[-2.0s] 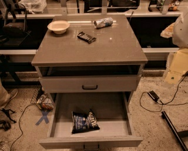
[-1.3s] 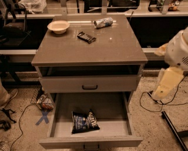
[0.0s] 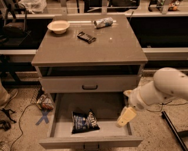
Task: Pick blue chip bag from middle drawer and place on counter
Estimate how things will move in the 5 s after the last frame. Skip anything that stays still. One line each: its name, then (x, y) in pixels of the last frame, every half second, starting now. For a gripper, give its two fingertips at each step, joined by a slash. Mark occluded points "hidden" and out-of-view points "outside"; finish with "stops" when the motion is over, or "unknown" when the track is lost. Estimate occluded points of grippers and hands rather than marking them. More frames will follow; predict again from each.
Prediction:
blue chip bag: (85, 122) (85, 122) (85, 122) (85, 122) (85, 122) (85, 122) (85, 122) (85, 122) (85, 122) (88, 119) (95, 115)
robot gripper: (118, 126)/(124, 93) (111, 128)/(115, 97) (108, 129)/(111, 99) (102, 131)/(104, 100) (98, 131)/(99, 102) (95, 132)/(94, 103) (91, 132)/(90, 104) (88, 132)/(87, 107) (86, 129)/(86, 111) (88, 125)/(89, 112) (95, 121)/(97, 108)

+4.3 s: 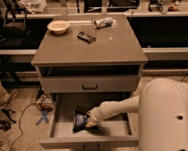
blue chip bag: (85, 121) (93, 116) (100, 112) (106, 109) (109, 100) (124, 78) (129, 61) (129, 48) (125, 39) (120, 34) (114, 28)
robot gripper: (86, 127)/(86, 113) (93, 122)/(94, 109) (100, 118)/(102, 106) (105, 115)/(107, 103) (108, 107)/(111, 95) (126, 85)/(128, 71) (132, 69)/(134, 54) (132, 56)/(135, 40) (127, 47)/(131, 32) (121, 41)/(126, 26) (115, 34)/(120, 21)

